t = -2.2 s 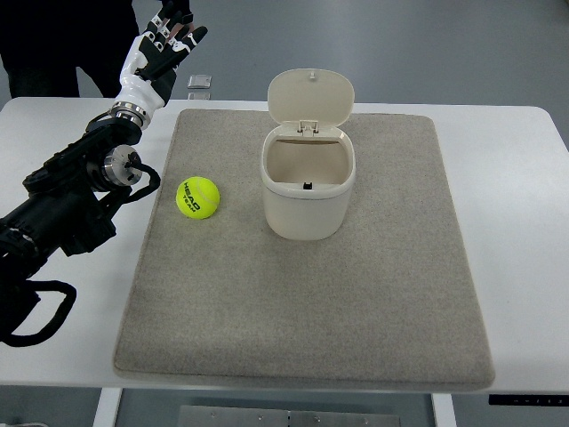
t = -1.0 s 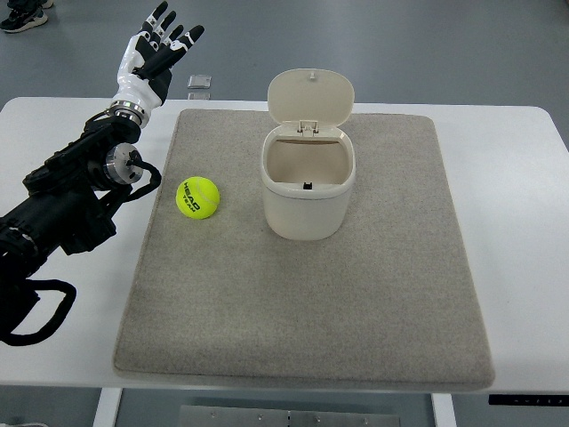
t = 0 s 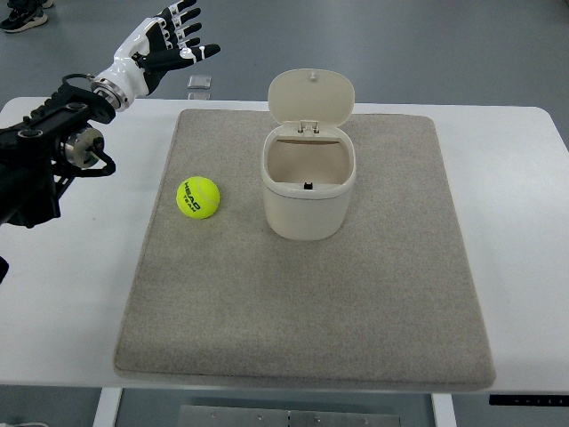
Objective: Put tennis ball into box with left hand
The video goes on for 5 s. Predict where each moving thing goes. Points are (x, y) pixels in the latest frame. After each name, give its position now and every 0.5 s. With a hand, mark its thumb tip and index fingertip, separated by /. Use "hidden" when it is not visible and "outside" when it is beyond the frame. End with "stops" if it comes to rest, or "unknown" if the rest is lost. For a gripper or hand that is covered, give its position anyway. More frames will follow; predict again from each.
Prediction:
yellow tennis ball: (197, 197) (197, 197) (197, 197) (197, 197) (197, 197) (197, 197) (197, 197) (197, 197) (199, 194) (201, 186) (202, 176)
black and white left robot hand: (220, 48)/(196, 0) (200, 133)/(211, 78) (186, 155)/(214, 101) (182, 176)/(223, 124) (180, 196)/(225, 147) (179, 206)/(228, 161) (179, 217)/(230, 176) (185, 223)/(235, 183) (190, 219)/(234, 187) (195, 212)/(228, 189) (201, 201)/(227, 178)

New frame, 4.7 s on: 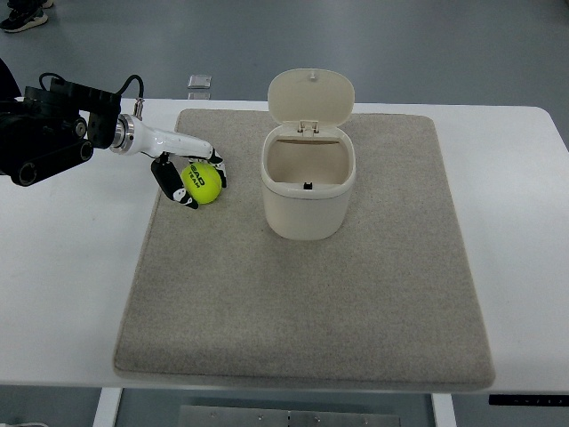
yellow tennis ball: (200, 182) (203, 171) (191, 153) (166, 128) (167, 115) (207, 120) (244, 118) (270, 116) (281, 122) (288, 127) (319, 191)
black and white left robot hand: (196, 207)/(225, 187) (204, 196)/(228, 172) (199, 175)/(217, 148) (175, 147)/(194, 117) (176, 133)/(198, 100) (214, 140)/(239, 104) (249, 139)/(276, 101) (276, 137)/(302, 97) (287, 143)/(312, 103) (293, 144)/(318, 103) (289, 149)/(317, 84)

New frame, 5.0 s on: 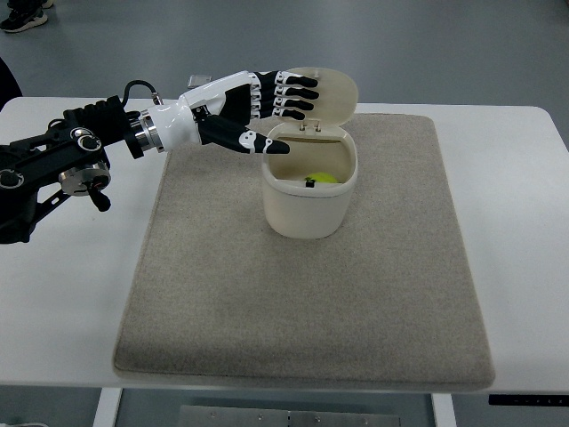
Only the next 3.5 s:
yellow tennis ball: (319, 191) (308, 181) (302, 181) stops
black and white left robot hand: (289, 149)/(317, 84) (289, 154)/(319, 89) (261, 132)/(285, 71) (221, 86)/(232, 33) (207, 59)/(200, 17) (189, 42)/(167, 4) (166, 38)/(137, 9) (161, 38)/(132, 11)

